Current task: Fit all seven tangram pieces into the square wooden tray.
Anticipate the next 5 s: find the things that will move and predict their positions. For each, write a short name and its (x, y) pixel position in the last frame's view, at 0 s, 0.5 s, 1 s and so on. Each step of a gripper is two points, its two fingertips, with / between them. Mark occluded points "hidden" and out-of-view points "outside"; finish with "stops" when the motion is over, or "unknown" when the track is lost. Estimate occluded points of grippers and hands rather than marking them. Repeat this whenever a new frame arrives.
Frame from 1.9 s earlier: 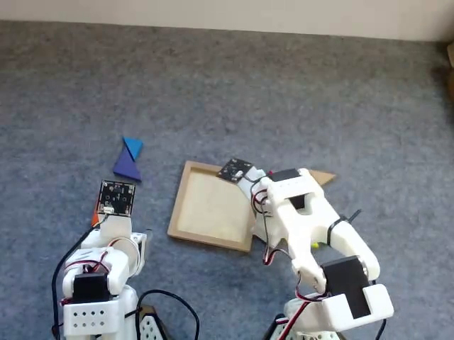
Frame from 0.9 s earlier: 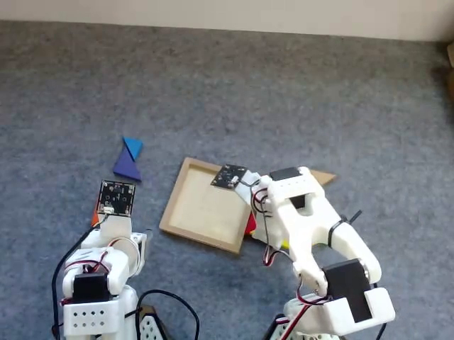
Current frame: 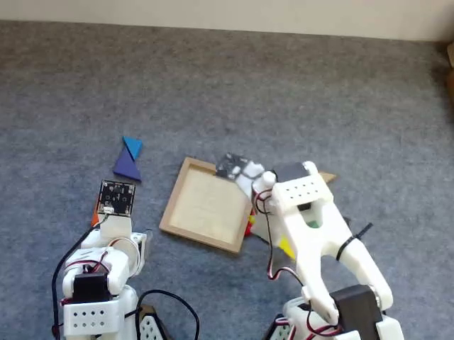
large yellow triangle: (279, 231) (236, 219) (233, 218) (224, 222) (216, 224) (211, 221) (207, 219) (210, 216) (226, 209) (226, 209) (221, 216)
right gripper: (273, 238)/(292, 215) (230, 227)/(248, 205) (226, 224)/(247, 205) (218, 228)/(240, 210) (211, 229)/(233, 212) (205, 228)/(228, 211) (201, 226)/(224, 209) (204, 224)/(228, 208) (220, 216)/(244, 200) (220, 212)/(243, 198) (213, 218)/(237, 203)

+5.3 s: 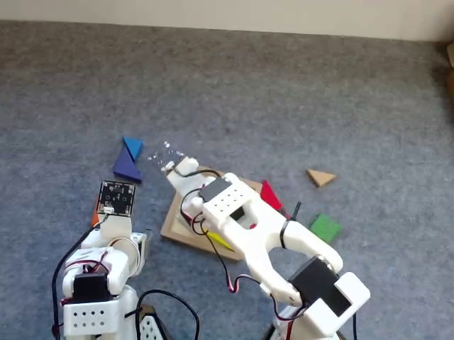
square wooden tray: (212, 210) (215, 218) (216, 222) (219, 232) (219, 232) (217, 224) (214, 208) stops
large yellow triangle: (214, 226) (215, 234) (216, 239) (216, 254) (216, 254) (215, 244) (214, 227) stops
large red triangle: (266, 211) (271, 214) (274, 216) stops
right gripper: (204, 227)/(227, 211) (211, 230)/(231, 213) (214, 234)/(235, 217) (206, 247)/(227, 230) (221, 234)/(242, 218) (223, 215)/(244, 201) (218, 200)/(239, 186) (233, 199)/(258, 191) (253, 201)/(282, 201) (263, 204)/(294, 207) (263, 210)/(296, 211)

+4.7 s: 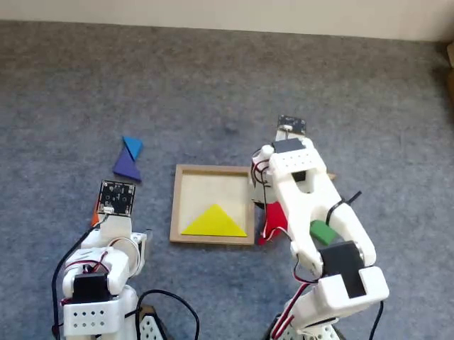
large red triangle: (275, 216) (277, 218) (277, 218) (278, 217) (284, 216) stops
right gripper: (264, 206)/(294, 208) (262, 212)/(297, 213) (262, 212)/(297, 213) (266, 211)/(299, 213) (271, 205)/(304, 209) (273, 210)/(306, 212) (274, 217)/(306, 217) stops

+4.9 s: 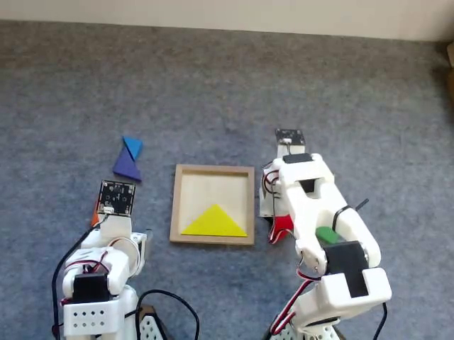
right gripper: (273, 216)/(305, 215) (275, 217)/(307, 215) (272, 211)/(306, 209) (268, 207)/(305, 203) (267, 208)/(305, 204) (269, 210)/(304, 204) (269, 210)/(304, 204) (270, 212)/(304, 207) (272, 214)/(304, 210) (271, 219)/(305, 215) (271, 223)/(304, 219)

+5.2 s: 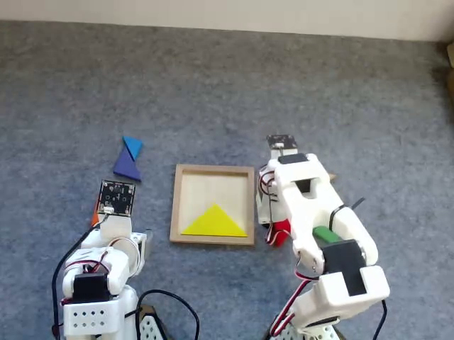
large red triangle: (282, 217) (282, 217) (282, 216) (282, 214) (282, 214) (282, 214) (281, 214) (280, 214) (280, 216) (279, 219) (269, 214)
right gripper: (271, 223)/(304, 219) (271, 222)/(304, 218) (269, 220)/(304, 215) (268, 218)/(304, 211) (268, 219)/(304, 210) (269, 219)/(303, 210) (269, 219)/(302, 210) (270, 219)/(302, 210) (270, 220)/(301, 212) (270, 224)/(301, 216) (259, 220)/(291, 213)

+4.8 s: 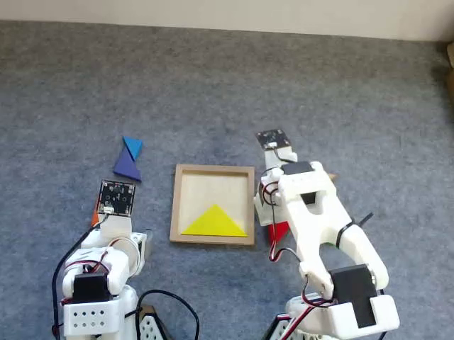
large red triangle: (279, 218) (254, 209) (229, 200) (208, 197) (200, 202) (200, 203) (197, 203) (194, 201) stops
right gripper: (270, 223)/(301, 216) (244, 214)/(275, 208) (218, 205)/(250, 199) (197, 201)/(229, 196) (189, 200)/(221, 195) (190, 201)/(221, 194) (188, 211)/(218, 201) (193, 212)/(225, 201) (217, 205)/(249, 196) (240, 198)/(273, 192) (278, 204)/(310, 203)

